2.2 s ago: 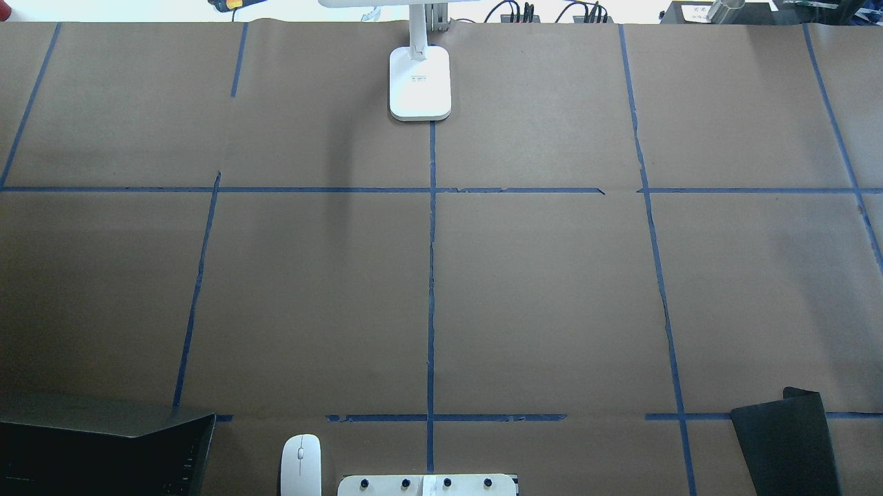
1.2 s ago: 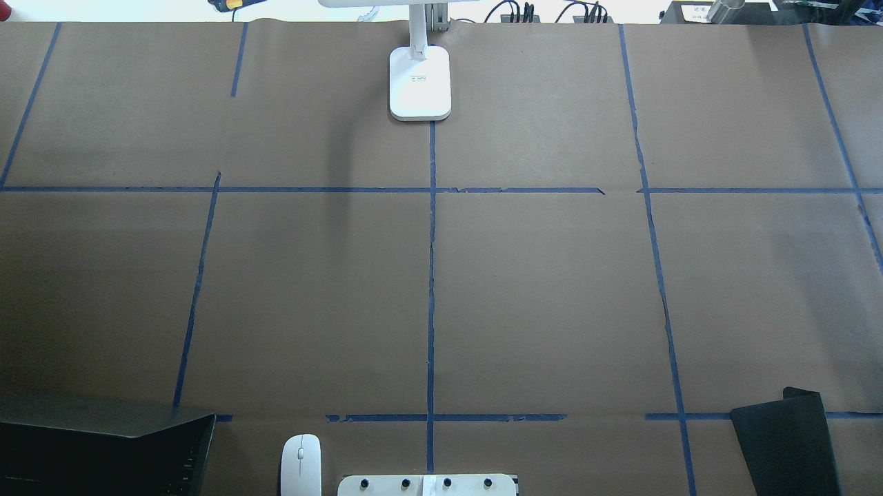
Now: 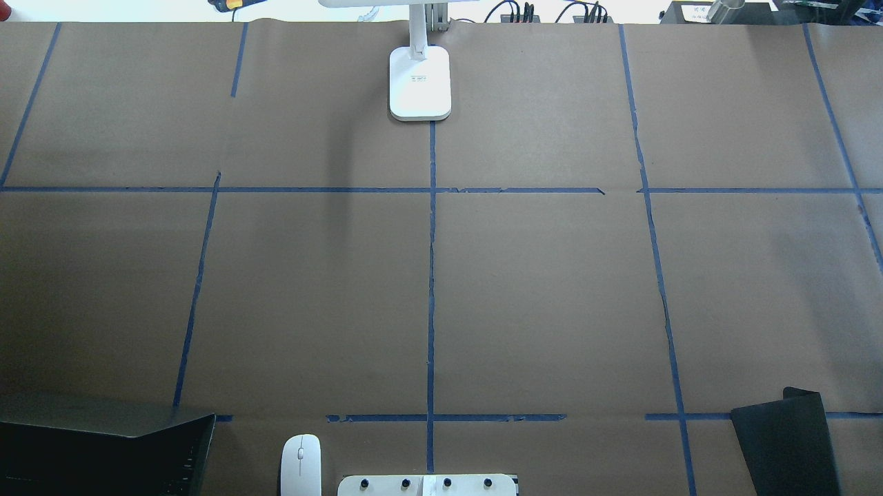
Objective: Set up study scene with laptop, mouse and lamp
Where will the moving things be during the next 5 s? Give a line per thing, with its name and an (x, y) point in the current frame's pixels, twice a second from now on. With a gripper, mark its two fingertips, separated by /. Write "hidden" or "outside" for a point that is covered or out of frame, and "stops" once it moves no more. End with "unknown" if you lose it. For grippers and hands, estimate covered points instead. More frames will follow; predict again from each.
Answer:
robot's left gripper: outside outside outside outside/(29, 338) outside/(54, 349) outside/(63, 369) outside/(50, 380) outside/(37, 384) outside/(41, 386) (7, 467)/(53, 407) (46, 427)/(54, 415)

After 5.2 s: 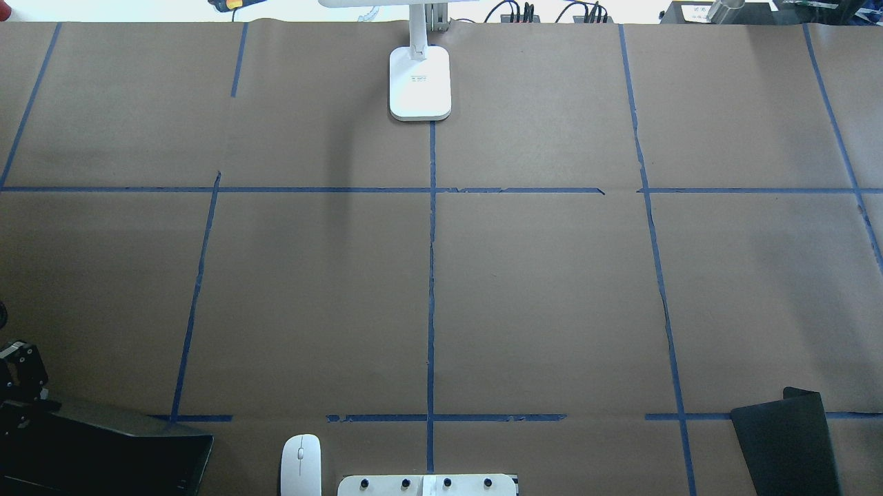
grey laptop: (94, 474) (155, 385) (216, 295) (279, 253) (344, 238) (378, 232) (389, 230) (390, 225) (390, 223) (389, 219) (388, 215)
robot's left gripper: (48, 407)/(53, 398) (47, 318)/(48, 314) (153, 217)/(155, 214) (260, 165)/(261, 162) (344, 159)/(345, 155) (385, 164)/(385, 160) (397, 159)/(397, 155) (396, 157)/(396, 154) (395, 157)/(395, 153) (390, 146)/(389, 127) (383, 135)/(382, 81)

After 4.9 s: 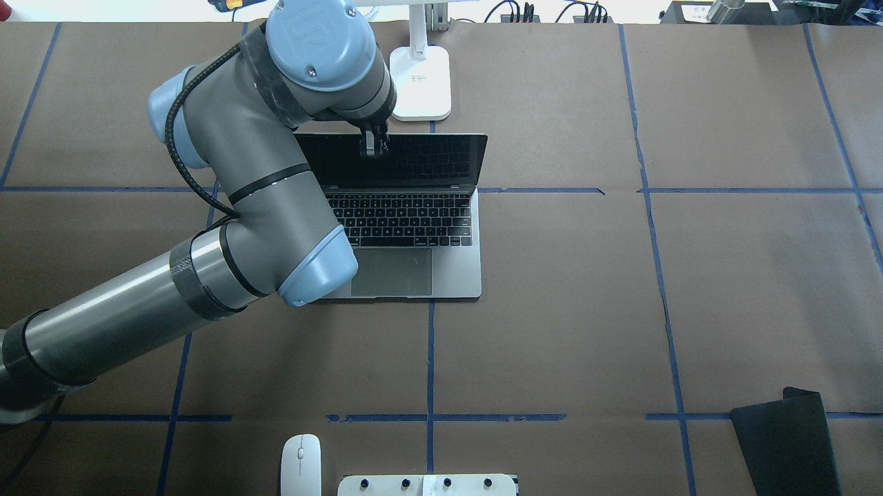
black mouse pad: (788, 451) (788, 451) (788, 451) (788, 451) (788, 451) (788, 451) (782, 451) (749, 434) (683, 385) (613, 307) (576, 251)
robot's left gripper: (383, 135)/(382, 95) (379, 141)/(381, 79) (345, 169)/(356, 103) (302, 194)/(328, 132) (277, 215)/(312, 155) (280, 237)/(317, 177) (280, 239)/(318, 180) (279, 240)/(317, 180) (267, 274)/(314, 219) (245, 346)/(304, 301) (231, 406)/(303, 380)
robot's right gripper: outside outside outside (806, 306)/(856, 322) (790, 362)/(842, 378) (792, 401)/(840, 413) (805, 413)/(818, 416) (784, 399)/(784, 399) (708, 338)/(708, 338) (646, 270)/(647, 271) (608, 215)/(608, 215)

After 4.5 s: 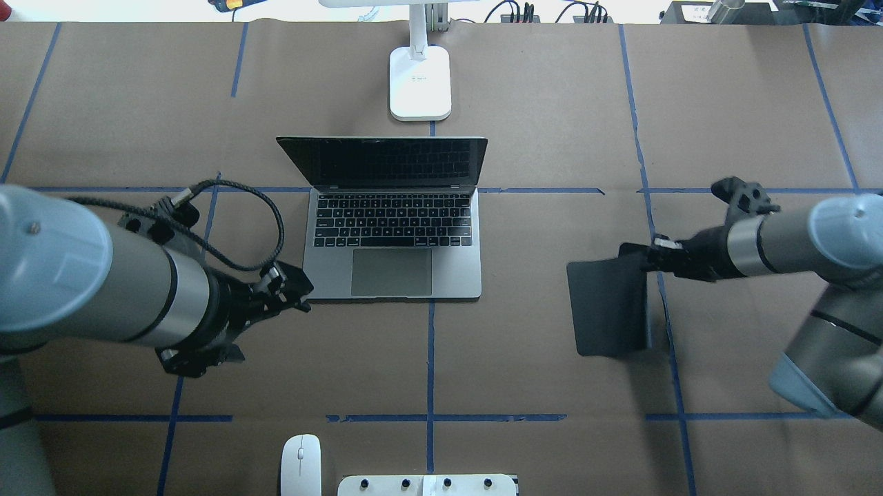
black mouse pad: (610, 303) (574, 248) (568, 240) (561, 232) stops
robot's left gripper: (245, 349)/(305, 304) (230, 407)/(302, 383) (225, 441)/(299, 429) (235, 457)/(306, 458) (264, 445)/(327, 461) (273, 456)/(332, 460) (271, 467)/(329, 466) (277, 469)/(334, 466) (275, 473)/(332, 469) (277, 479)/(330, 476) (281, 483)/(327, 480)
robot's right gripper: (644, 267)/(645, 267) (607, 213)/(607, 213) (591, 194)/(592, 195) (579, 186)/(601, 199) (586, 184)/(624, 207) (601, 191)/(639, 214) (603, 190)/(641, 214) (609, 192)/(647, 216) (612, 192)/(650, 216) stops

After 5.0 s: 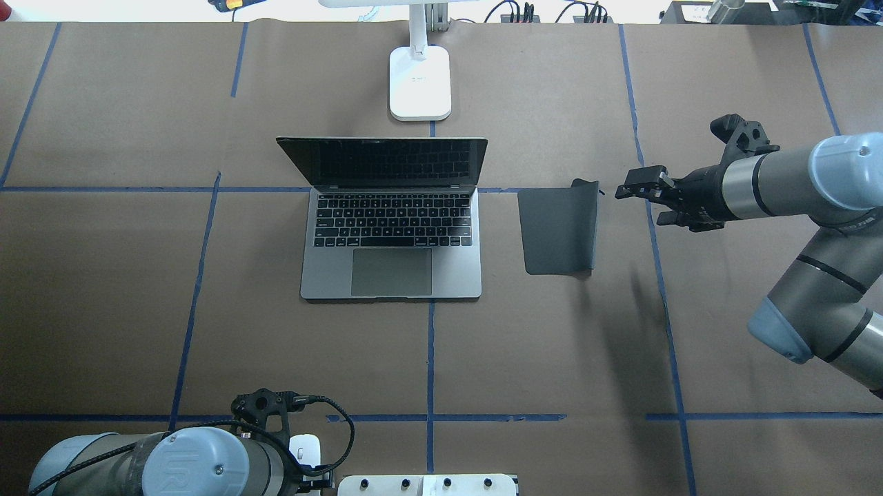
white computer mouse: (301, 468) (304, 463) (347, 416) (395, 370) (455, 330) (512, 290) (551, 258) (570, 236) (565, 227) (563, 223) (560, 218)
robot's left gripper: (282, 483)/(327, 480) (292, 470)/(330, 467) (333, 419)/(371, 421) (377, 374)/(414, 381) (437, 328)/(474, 334) (504, 288)/(541, 291) (546, 251)/(583, 251) (557, 239)/(592, 239) (548, 228)/(581, 226) (542, 225)/(576, 223) (545, 222)/(588, 220)
robot's right gripper: (618, 194)/(657, 218) (621, 192)/(660, 217) (642, 186)/(679, 212) (665, 181)/(703, 207) (706, 185)/(747, 207) (746, 192)/(788, 211) (763, 195)/(806, 213) stops

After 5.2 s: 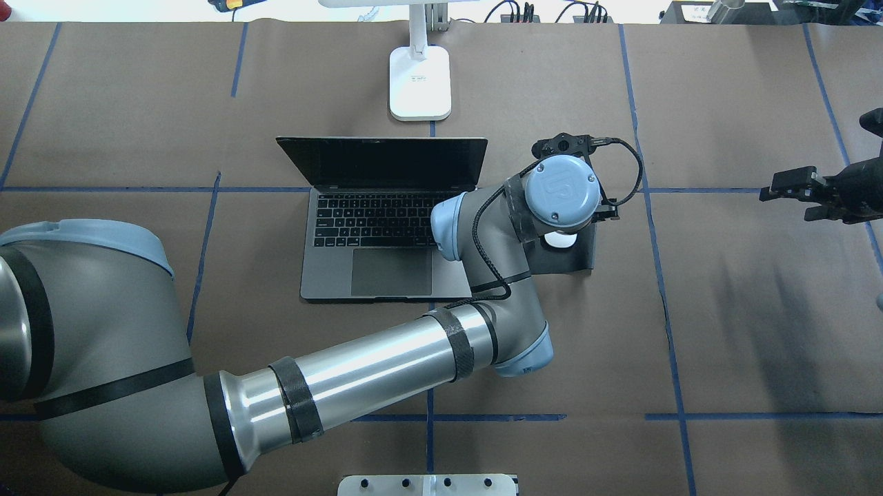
robot's left gripper: (547, 220)/(598, 216) (567, 206)/(621, 200) (553, 197)/(610, 193) (469, 206)/(527, 209) (362, 193)/(418, 202) (220, 167)/(271, 185) (71, 129)/(122, 154) outside outside outside outside
robot's right gripper: (764, 196)/(806, 215) (775, 192)/(817, 211) (793, 186)/(835, 206) (812, 181)/(854, 201) (832, 183)/(873, 203) (876, 210)/outside outside outside outside outside outside

